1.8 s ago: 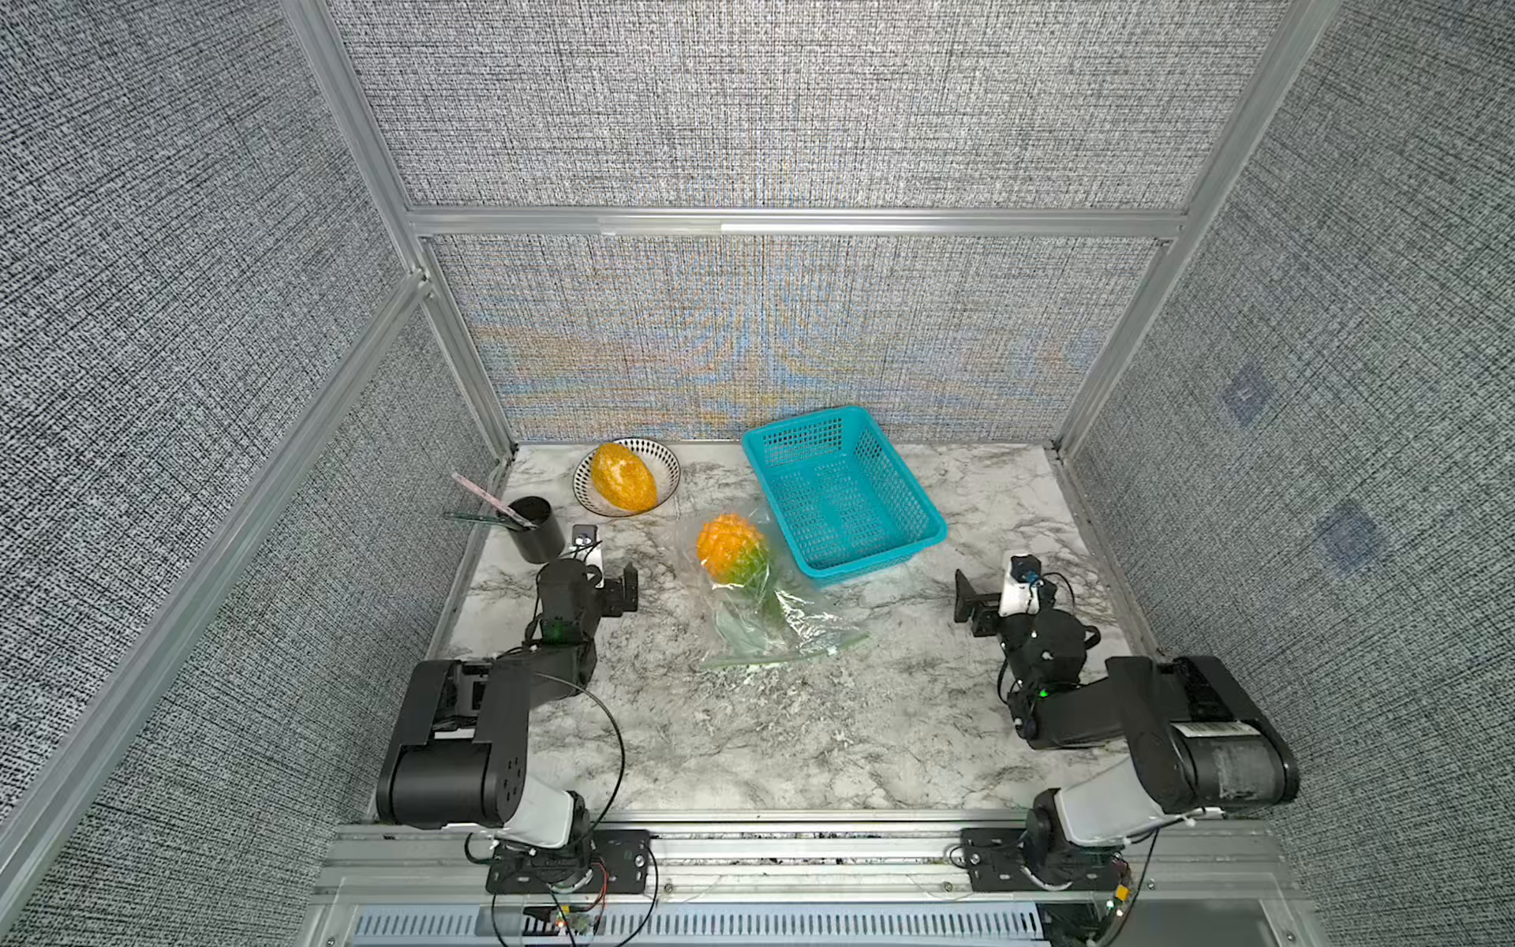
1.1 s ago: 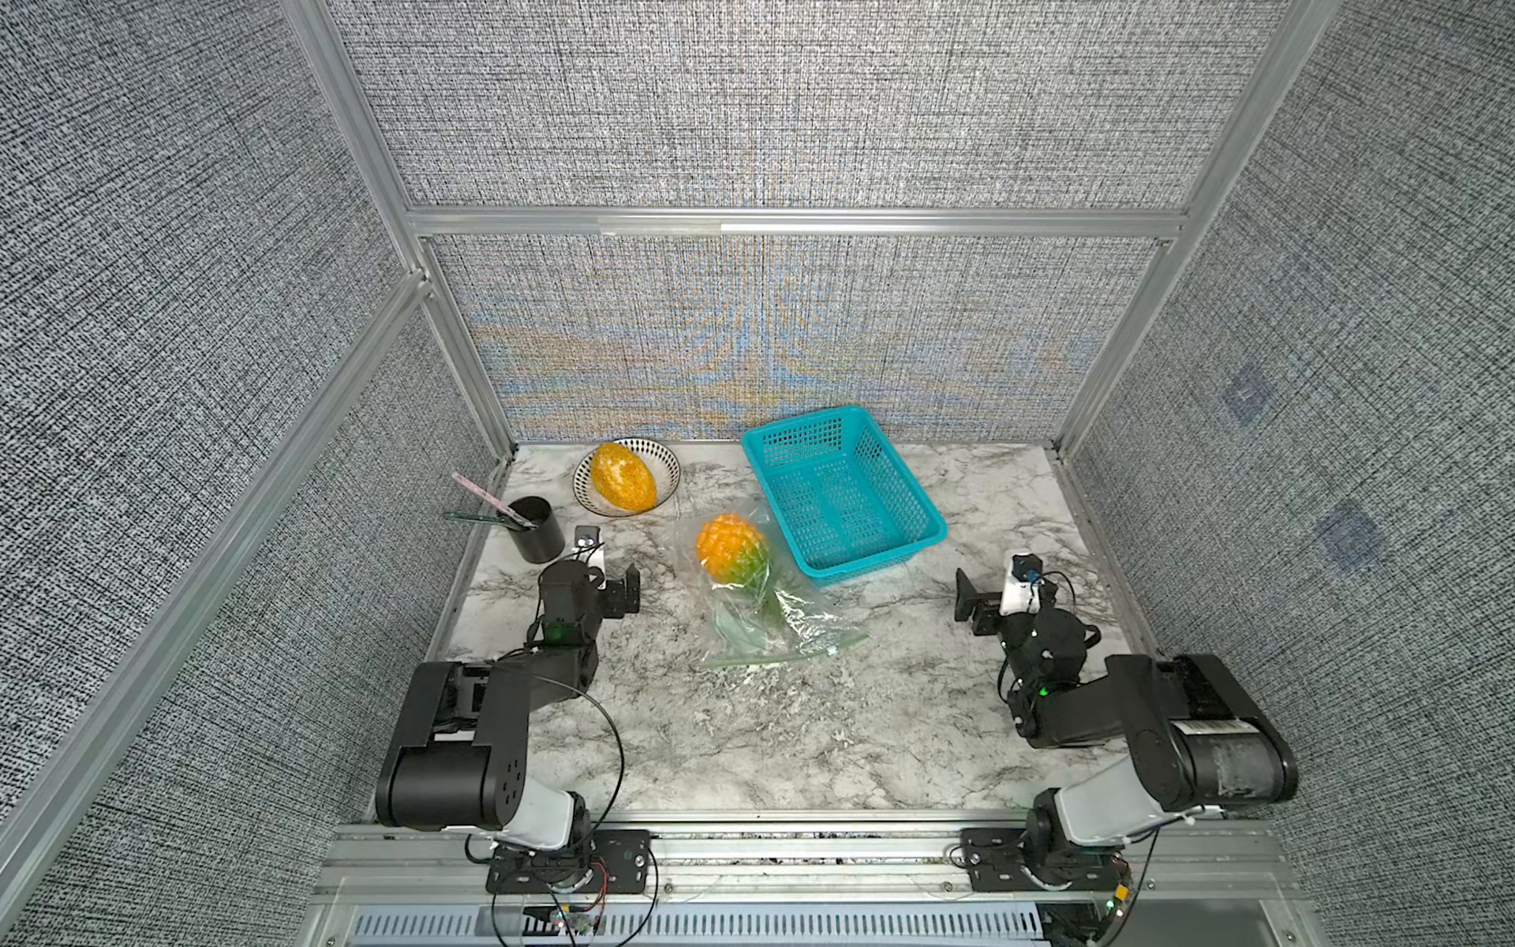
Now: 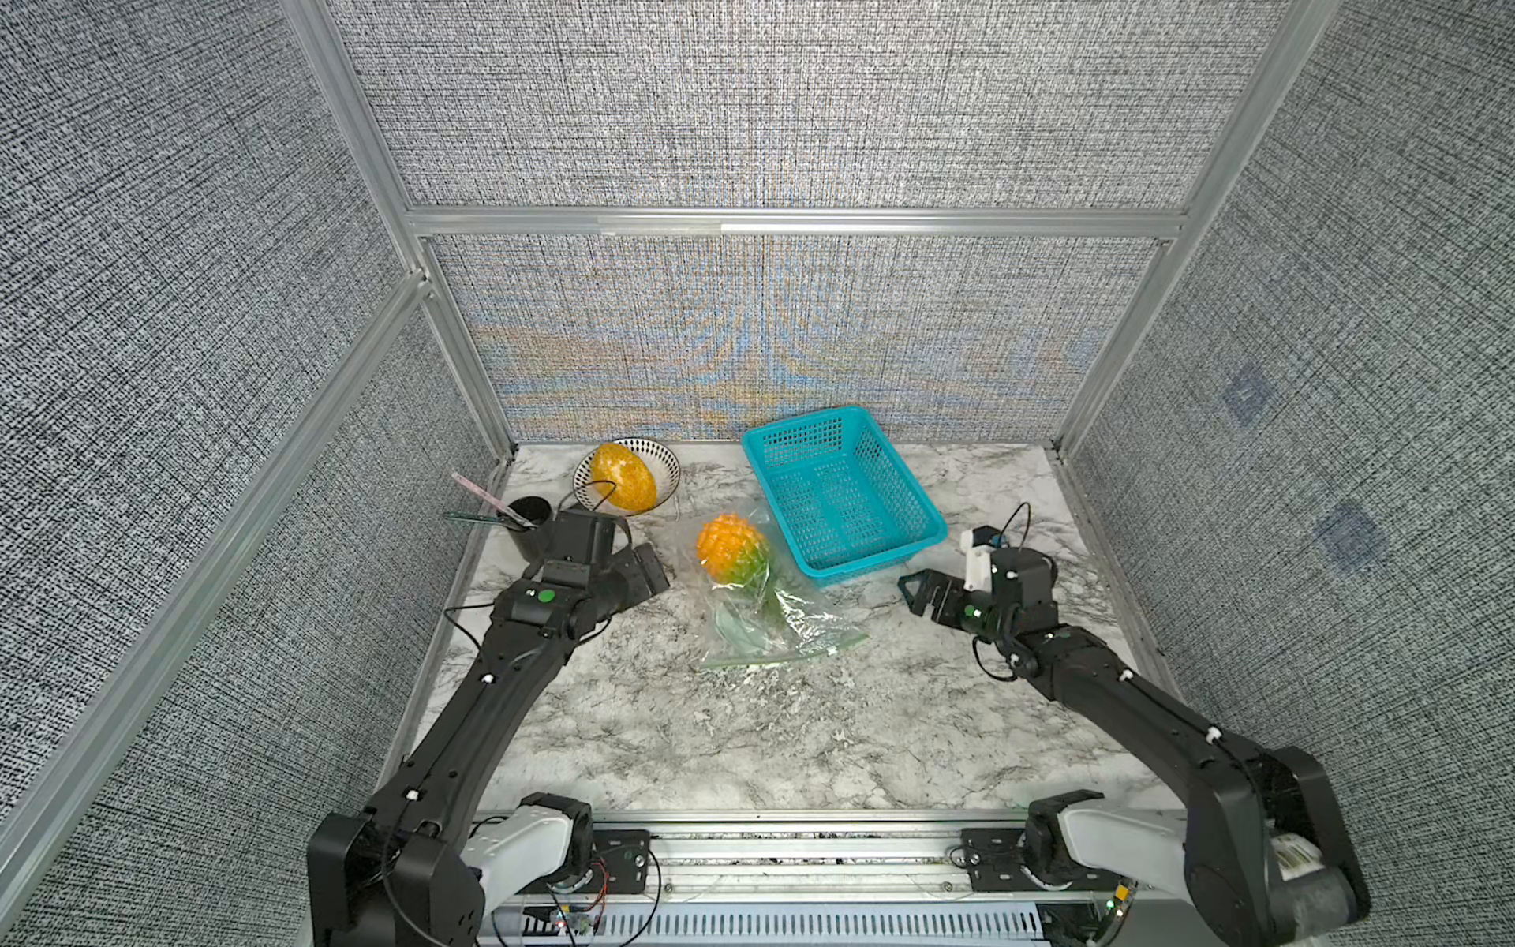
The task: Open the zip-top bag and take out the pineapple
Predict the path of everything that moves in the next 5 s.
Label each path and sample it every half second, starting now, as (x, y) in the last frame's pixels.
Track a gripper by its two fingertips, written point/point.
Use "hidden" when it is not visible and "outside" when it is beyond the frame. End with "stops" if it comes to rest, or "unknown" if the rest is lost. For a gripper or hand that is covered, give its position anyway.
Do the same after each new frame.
clear zip-top bag: (765, 594) (765, 594) (761, 587) (756, 575) (744, 556) stops
toy pineapple: (739, 561) (739, 561) (737, 557) (735, 553) (723, 548) stops
robot's left gripper: (607, 592)/(658, 566) (676, 646)/(723, 620) (710, 651)/(743, 635) (714, 611)/(742, 606) (749, 574)/(794, 600) (763, 557)/(799, 584) (769, 563)/(790, 577) (759, 572)/(772, 581) (780, 566)/(799, 579) (774, 572)/(788, 581) (752, 587)/(763, 595)
robot's right gripper: (901, 581)/(944, 595) (852, 629)/(885, 646) (838, 625)/(839, 625) (817, 594)/(818, 594) (795, 546)/(795, 547) (785, 545)/(785, 546) (790, 541)/(790, 541) (800, 539)/(800, 539) (789, 539)/(789, 540) (791, 534)/(791, 535) (797, 522)/(798, 522)

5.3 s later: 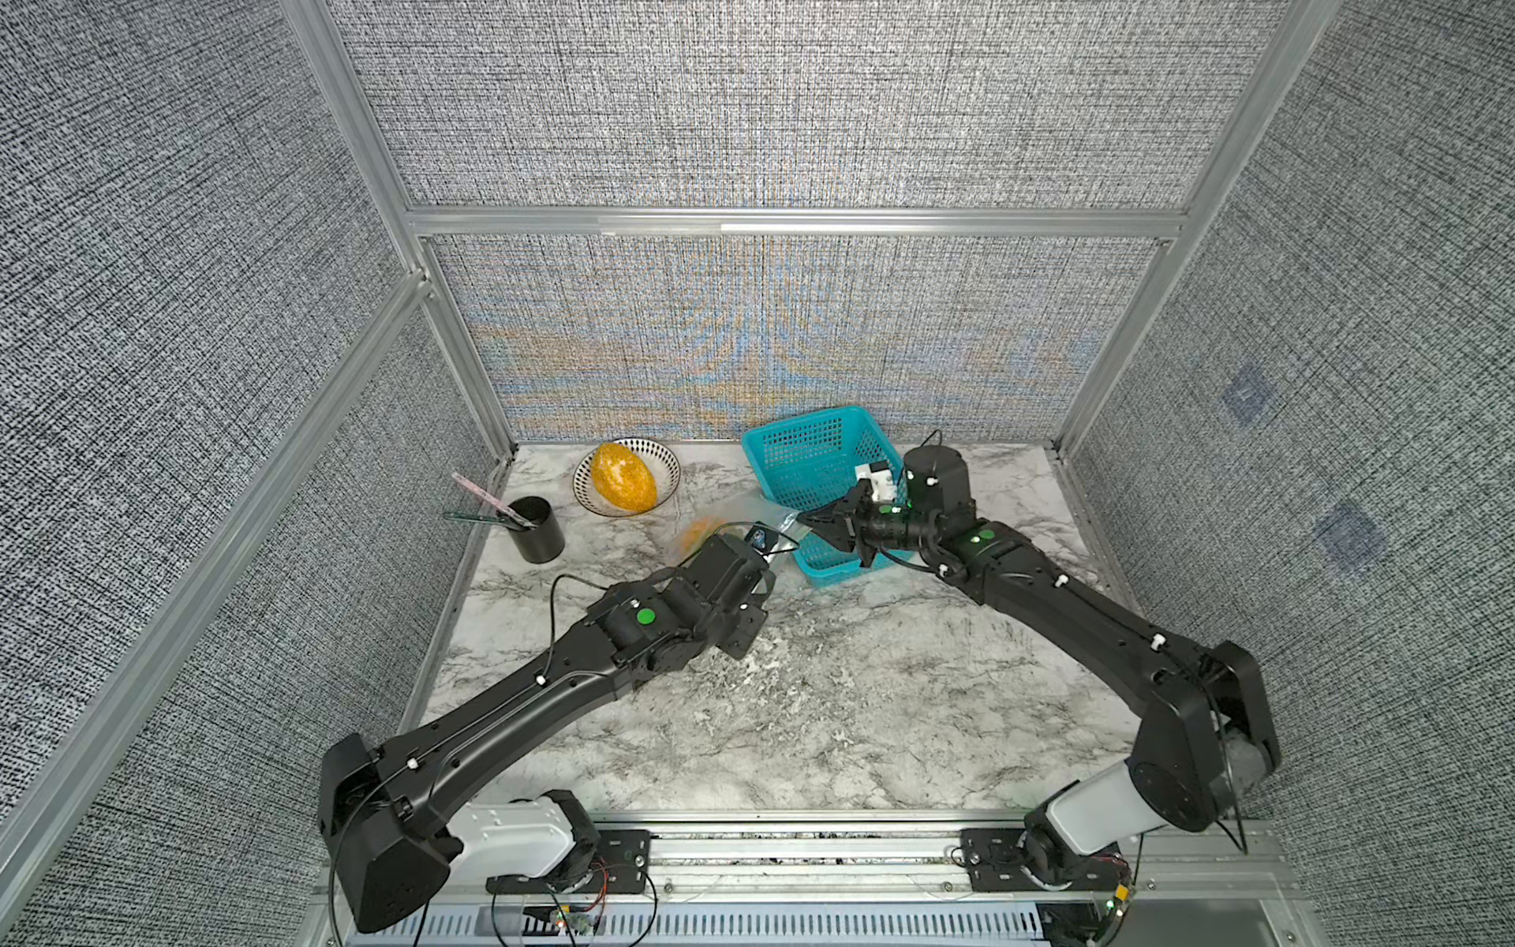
clear zip-top bag: (731, 561) (742, 564) (746, 572) (754, 588) (781, 630) stops
toy pineapple: (715, 556) (722, 556) hidden hidden (788, 661) (793, 661) stops
robot's left gripper: (735, 596)/(749, 605) (761, 553)/(793, 574) (756, 559)/(793, 589) (767, 571)/(768, 572) (762, 588)/(771, 597) (756, 562)/(788, 594) (777, 571)/(791, 587) (784, 576)/(790, 582) (789, 571)/(792, 574) stops
robot's right gripper: (798, 518)/(798, 518) (780, 519)/(780, 519) (789, 518)/(789, 518) (799, 517)/(799, 517) (811, 537)/(811, 537) (793, 548)/(794, 548) (790, 543)/(790, 543) (789, 537)/(792, 546) (805, 520)/(813, 542) (832, 502)/(847, 517) (840, 553)/(858, 550)

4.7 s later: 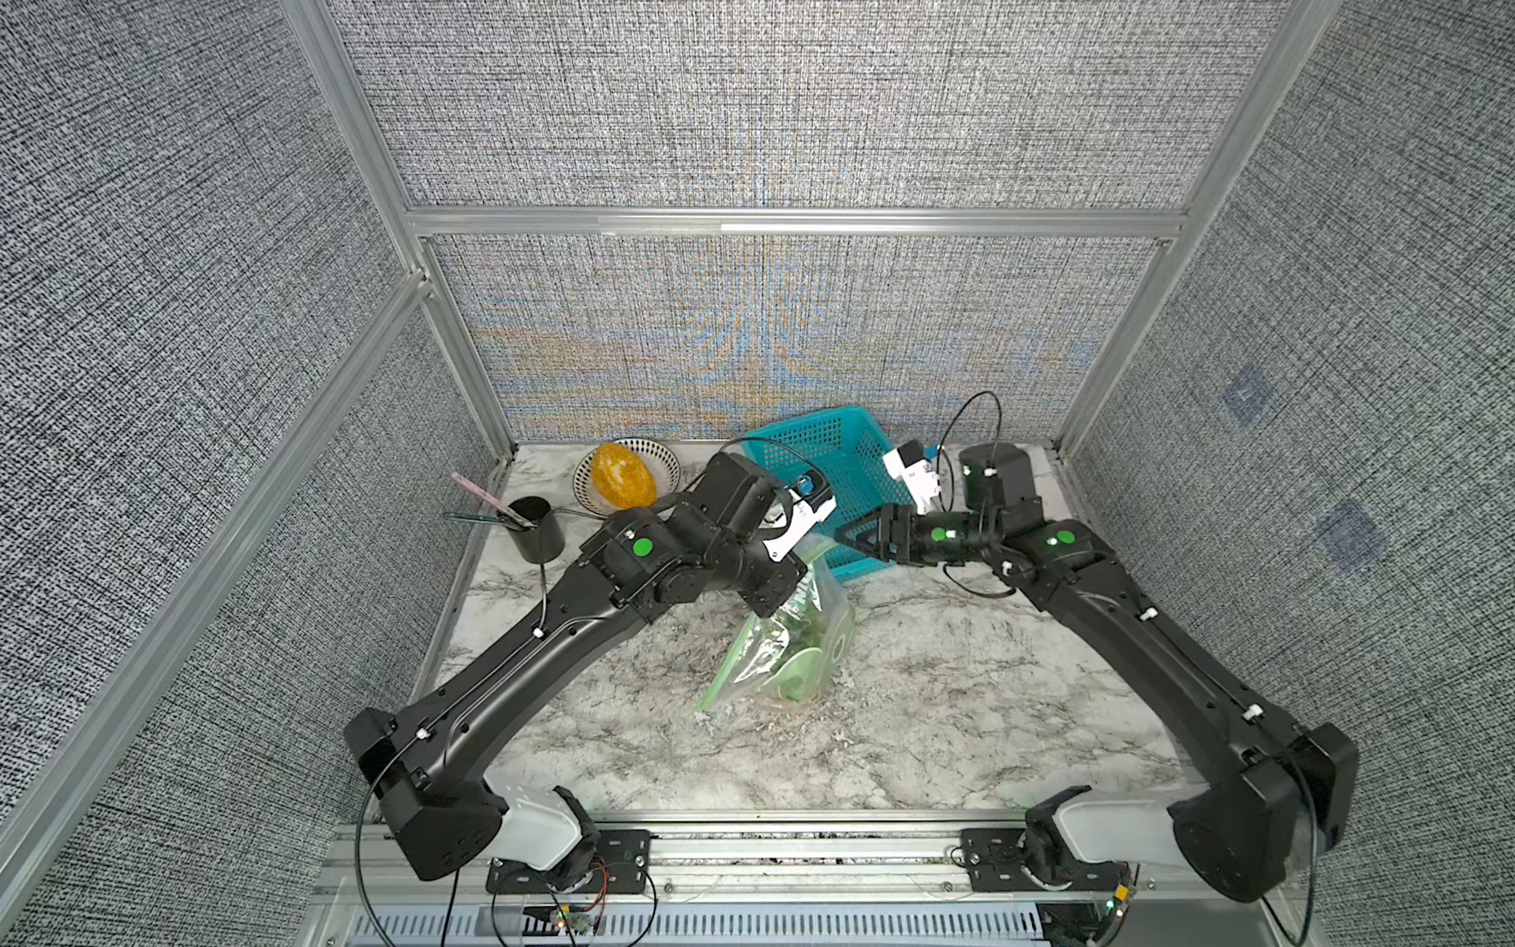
robot's left gripper: (795, 565)/(799, 568) (797, 566)/(806, 575) (794, 564)/(826, 593) (835, 589)/(836, 589) (834, 608)/(835, 609) (823, 594)/(823, 594) (818, 600)/(822, 607) (815, 588)/(828, 607) (820, 585)/(825, 592) (820, 591)/(823, 595) (807, 597)/(810, 601)
robot's right gripper: (837, 534)/(857, 539) (839, 550)/(854, 545) (834, 547)/(850, 544) (838, 546)/(851, 538) (846, 549)/(856, 539) (845, 568)/(850, 560) stops

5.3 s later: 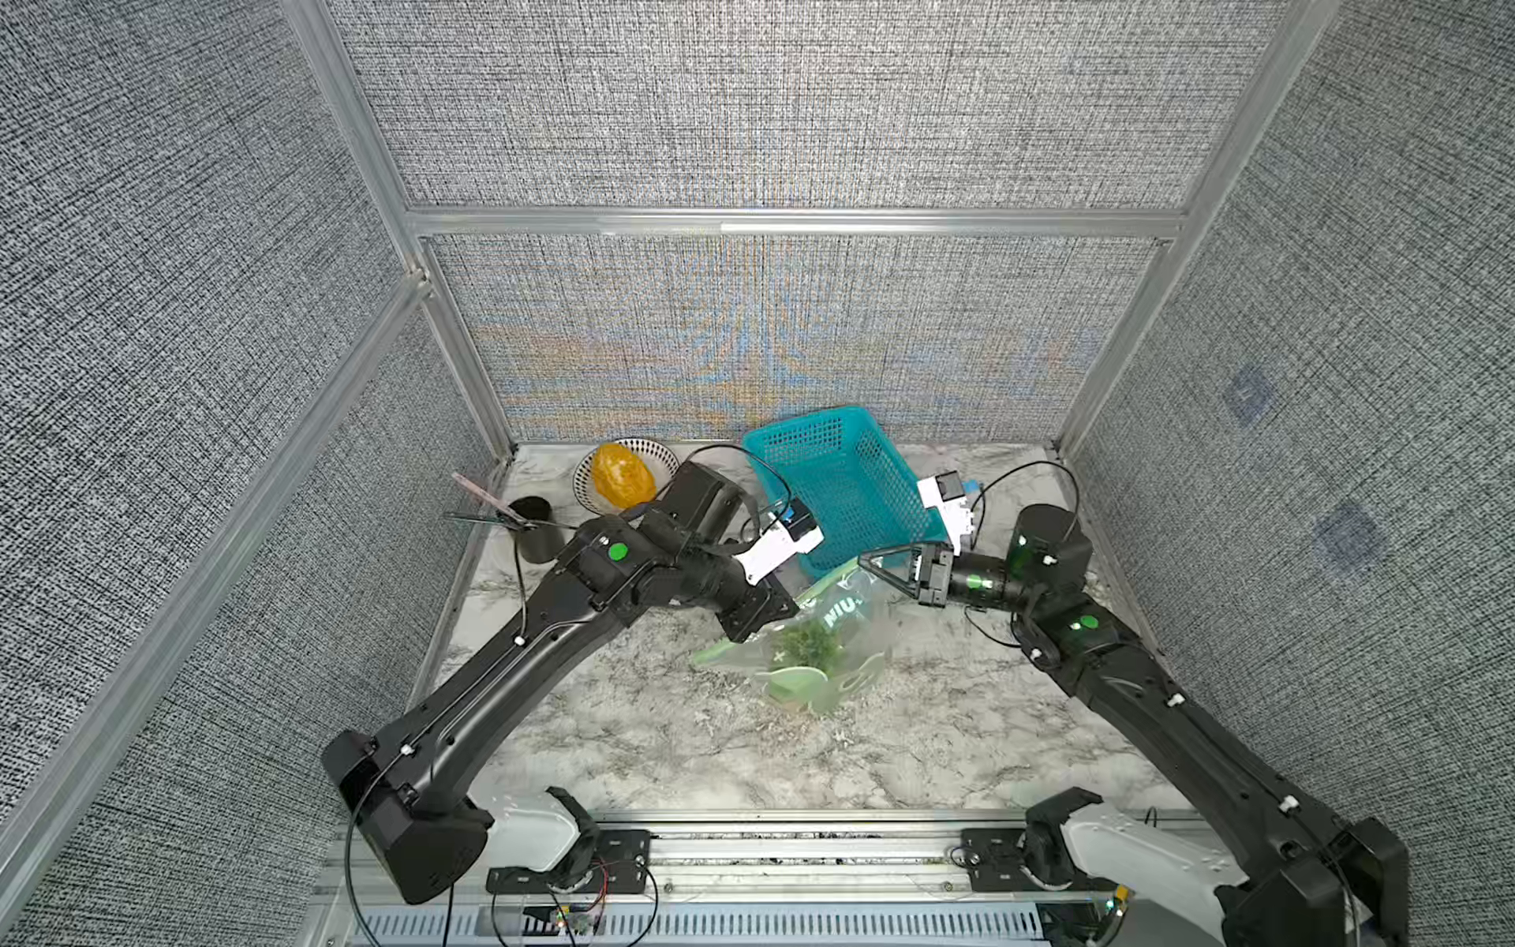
robot's left gripper: (791, 607)/(794, 611) (755, 634)/(758, 638) (723, 656)/(727, 660) (732, 575)/(779, 617) (755, 569)/(799, 601) (758, 617)/(794, 641) (757, 642)/(788, 661) (765, 650)/(794, 672) (784, 576)/(817, 598) (783, 606)/(814, 627) (800, 634)/(832, 656)
robot's right gripper: (860, 556)/(860, 556) (867, 548)/(867, 548) (872, 548)/(873, 548) (861, 546)/(861, 546) (859, 570)/(860, 570) (863, 574)/(863, 574) (871, 558)/(871, 558) (880, 558)/(880, 558) (888, 605)/(888, 605) (894, 591)/(894, 591) (890, 576)/(890, 576)

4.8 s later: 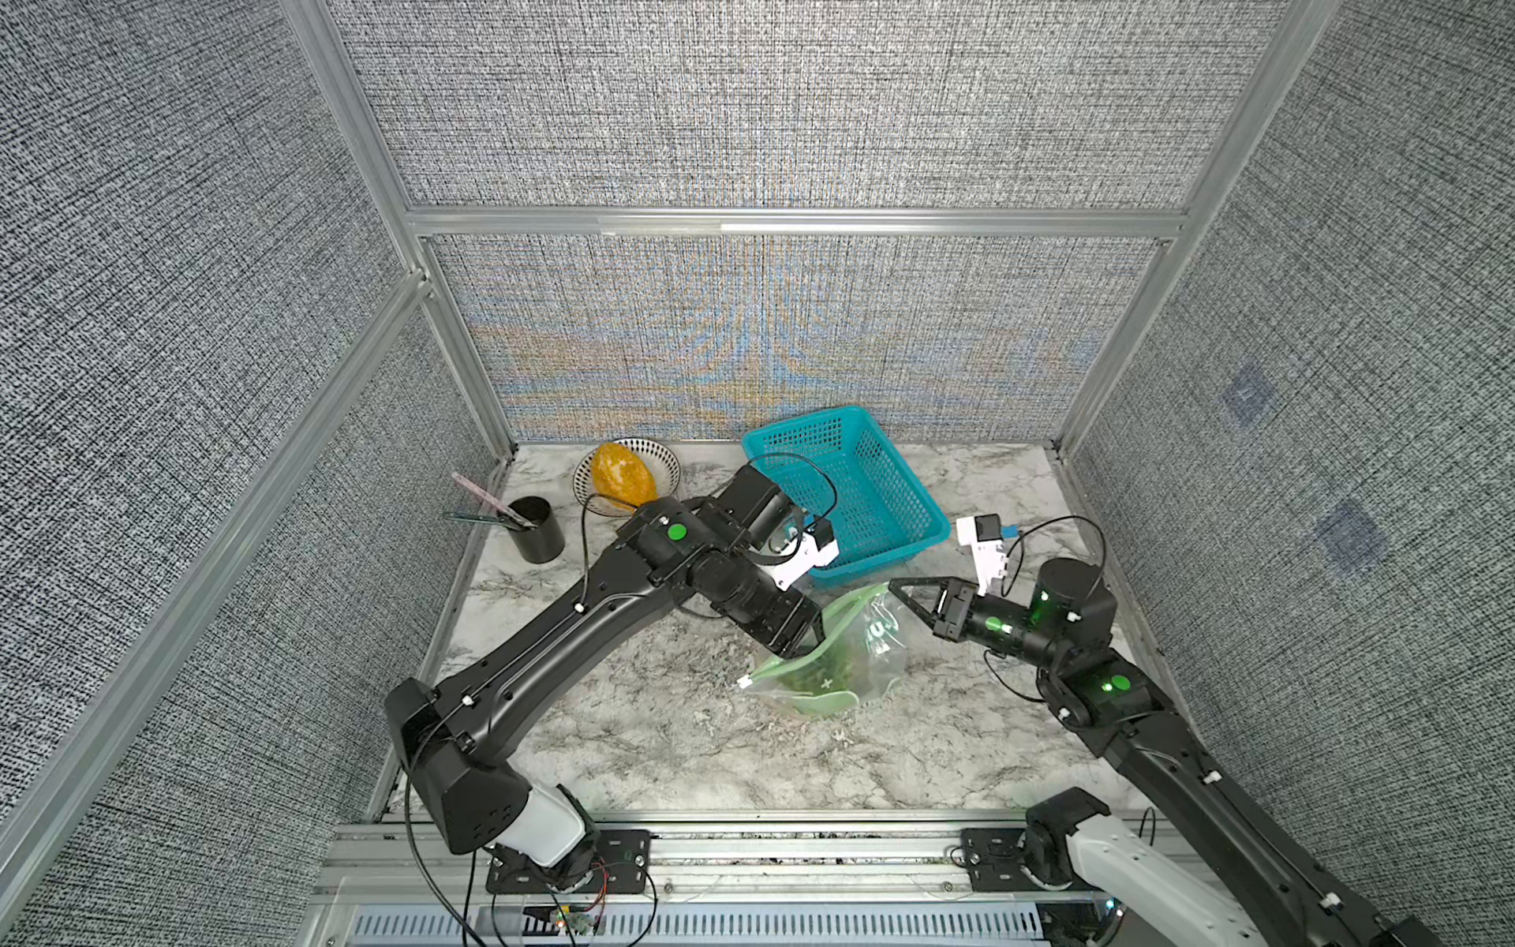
clear zip-top bag: (831, 653) (831, 646) (830, 649) (829, 652) (832, 653) (836, 655) (834, 652) (812, 630) (749, 606) stops
toy pineapple: (817, 672) (810, 670) (812, 670) (814, 670) (816, 671) (817, 672) (815, 671) (803, 653) (739, 618) (709, 613) (713, 615)
robot's left gripper: (791, 627)/(823, 649) (818, 649)/(838, 663) (805, 606)/(828, 624) (778, 579)/(825, 629) (816, 618)/(843, 644) (837, 622)/(874, 651) (847, 625)/(860, 636) (814, 590)/(815, 591) (721, 518)/(722, 519) (765, 556)/(765, 557) (815, 576)/(815, 576)
robot's right gripper: (890, 584)/(890, 584) (886, 562)/(886, 562) (895, 581)/(895, 581) (893, 591)/(893, 591) (894, 579)/(894, 579) (898, 585)/(898, 585) (897, 580)/(897, 580) (887, 564)/(896, 564) (888, 547)/(900, 545) (876, 561)/(885, 558) (842, 606)/(849, 606)

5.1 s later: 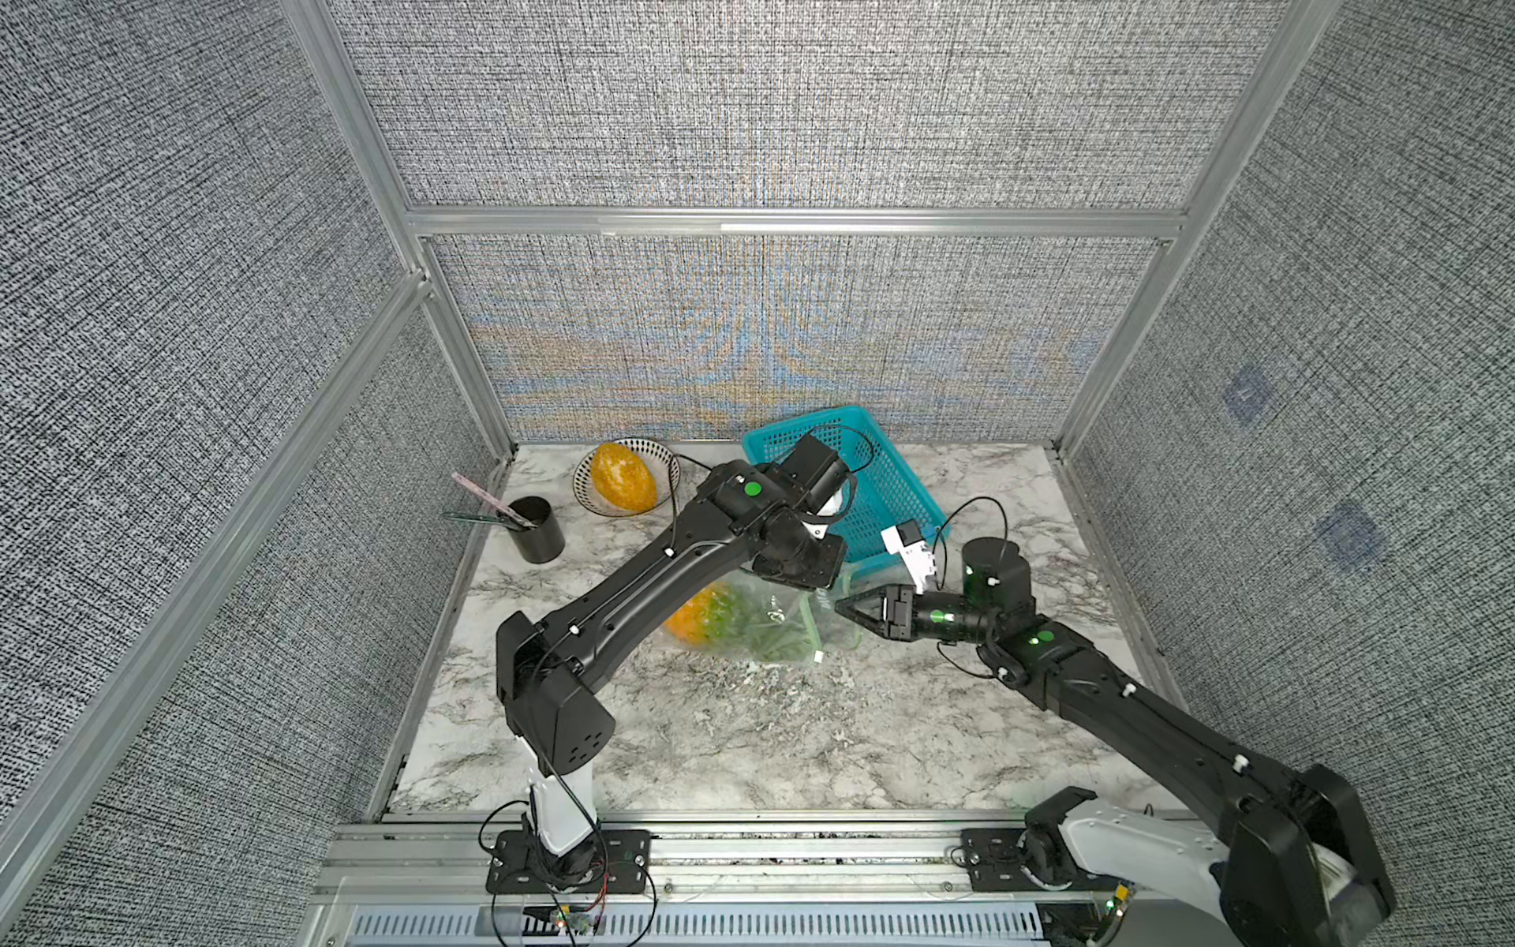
clear zip-top bag: (755, 616) (772, 618) (800, 637) (798, 632) (803, 639) (807, 637) (805, 637) (810, 637) (818, 644) stops
toy pineapple: (715, 616) (736, 623) (750, 627) (753, 625) (758, 622) (772, 613) (778, 607) (783, 602) (791, 611) stops
robot's left gripper: (823, 581)/(824, 581) (846, 580)/(846, 581) (843, 587)/(879, 599) (748, 546)/(810, 559) (706, 591)/(757, 583) (731, 602)/(754, 597) (725, 597)/(747, 593) (717, 598)/(733, 597) (715, 602)/(726, 601) (712, 605)/(718, 604) (720, 611)/(743, 607)
robot's right gripper: (836, 606)/(843, 606) (821, 613)/(829, 613) (812, 635)/(827, 633) (807, 641)/(834, 635) (800, 648)/(834, 639) (801, 660)/(832, 651) (807, 653)/(818, 650) (817, 653)/(827, 650) (825, 662)/(834, 659) (829, 675)/(839, 672) (827, 675)/(836, 672)

